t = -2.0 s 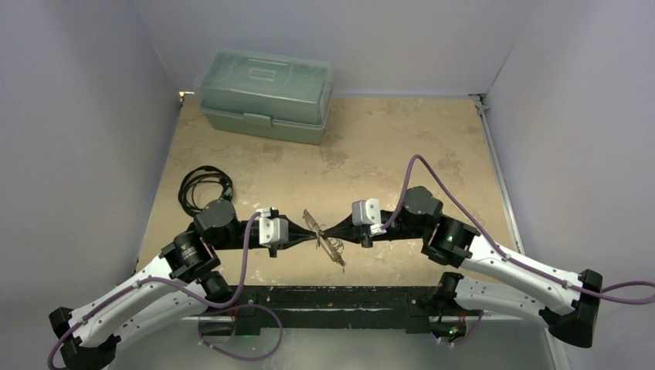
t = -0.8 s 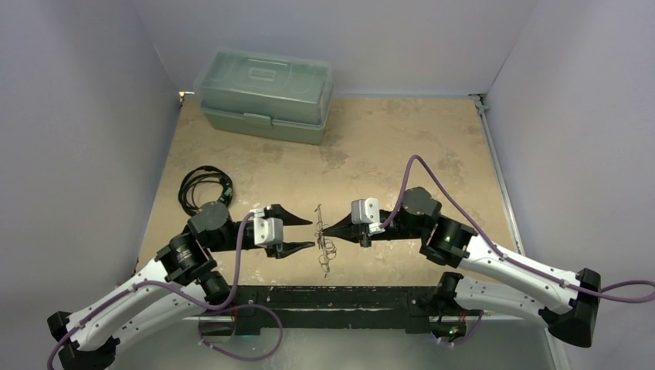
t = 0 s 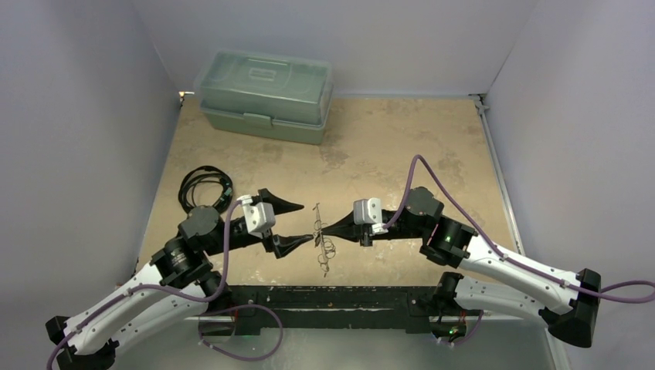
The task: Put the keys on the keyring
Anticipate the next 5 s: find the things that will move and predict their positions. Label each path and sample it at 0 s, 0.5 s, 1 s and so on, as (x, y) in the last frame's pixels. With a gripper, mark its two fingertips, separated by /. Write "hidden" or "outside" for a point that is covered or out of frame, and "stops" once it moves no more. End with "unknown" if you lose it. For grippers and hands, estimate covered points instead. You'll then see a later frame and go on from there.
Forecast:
robot's left gripper: (306, 207)/(314, 234) (317, 226)/(319, 240) (320, 232)/(320, 237) (318, 230)/(318, 232) (315, 227)/(316, 229) (311, 231)/(311, 233) (314, 238)/(314, 239) (314, 240)/(314, 241) (313, 241)/(313, 242) (305, 222)/(310, 242) (312, 228)/(315, 239)
robot's right gripper: (321, 230)/(321, 230) (321, 232)/(321, 232) (321, 232)/(321, 232) (321, 232)/(321, 230) (322, 237)/(322, 222) (318, 242)/(316, 229) (315, 241)/(313, 229) (314, 242)/(312, 232) (313, 239)/(313, 238) (316, 234)/(316, 234) (317, 231)/(317, 231)

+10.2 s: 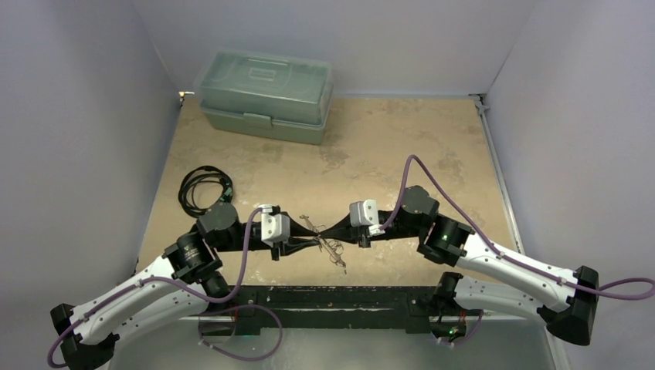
robot's left gripper: (319, 235)/(319, 241) (318, 234)/(319, 238) (319, 235)/(319, 237) (313, 235)/(314, 236) (310, 236)/(310, 237) (311, 238)/(312, 239) (312, 238)/(312, 240) (313, 239)/(313, 241) (312, 240)/(313, 242) (312, 238)/(312, 243) (304, 224)/(308, 242)

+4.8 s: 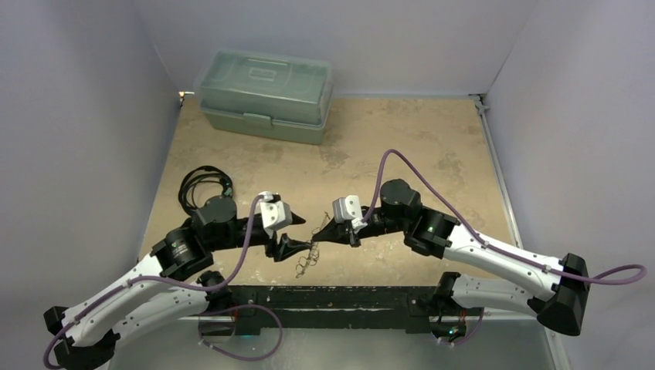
robot's left gripper: (307, 223)/(312, 244) (308, 228)/(310, 241) (312, 234)/(313, 240) (314, 238)/(314, 240) (313, 236)/(314, 237) (313, 232)/(314, 242) (317, 234)/(318, 241) stops

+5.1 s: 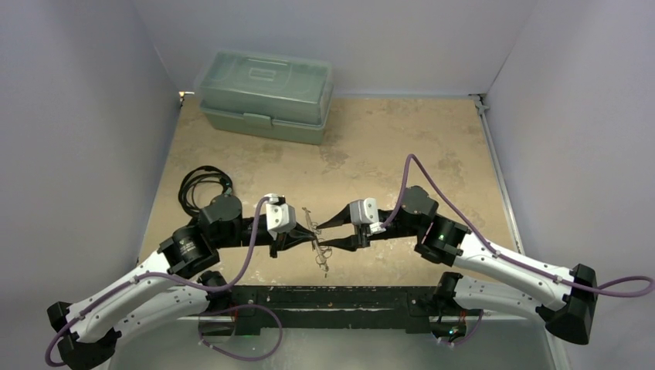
small black-headed key: (313, 243) (305, 237) (299, 237) (304, 244) (307, 245) (305, 245) (309, 243) (313, 237) (314, 237) (315, 239) (316, 242)
robot's left gripper: (315, 235)/(315, 236) (306, 229)/(306, 230) (301, 229)/(301, 231) (306, 236)/(306, 238) (309, 237)/(310, 238) (308, 239)/(308, 240) (303, 228)/(308, 244) (293, 226)/(297, 239) (307, 230)/(309, 245) stops
robot's right gripper: (317, 242)/(316, 228) (316, 245)/(314, 227) (315, 243)/(313, 225) (312, 239)/(311, 224) (309, 236)/(309, 229) (308, 234)/(308, 234) (309, 234)/(309, 234) (316, 227)/(316, 227) (318, 227)/(318, 227) (319, 230)/(319, 230) (318, 233)/(318, 233)

